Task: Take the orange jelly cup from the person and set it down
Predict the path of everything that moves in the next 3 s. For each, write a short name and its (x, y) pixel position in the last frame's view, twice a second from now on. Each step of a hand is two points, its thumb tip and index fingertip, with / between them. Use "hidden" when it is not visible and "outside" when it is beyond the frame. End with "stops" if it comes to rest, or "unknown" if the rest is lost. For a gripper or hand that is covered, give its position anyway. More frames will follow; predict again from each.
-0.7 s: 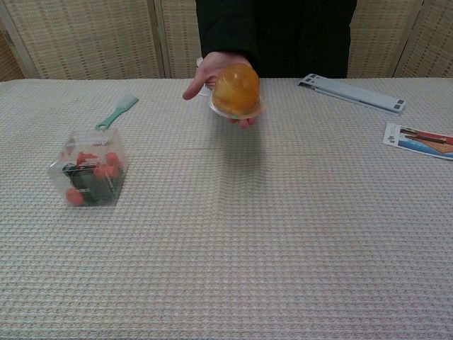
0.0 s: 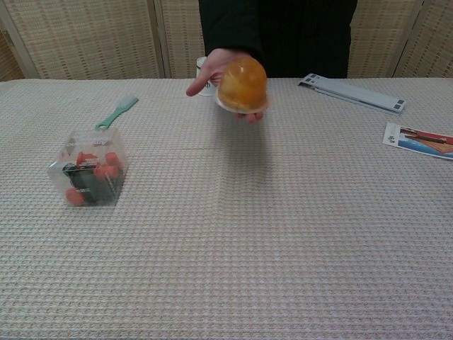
orange jelly cup: (243, 86) (243, 86) (242, 81) (283, 83) (346, 117) (358, 167) (351, 168)
human hand: (189, 93)/(240, 117) (189, 93)/(240, 116) (186, 92)/(238, 112) (185, 91)/(238, 109) (184, 89)/(238, 108) stops
robot hand: outside (316, 98)/(274, 23) (252, 95)/(222, 49) (281, 90)/(258, 71) (345, 124)/(320, 105) (369, 167)/(342, 143) (406, 142)/(372, 91)

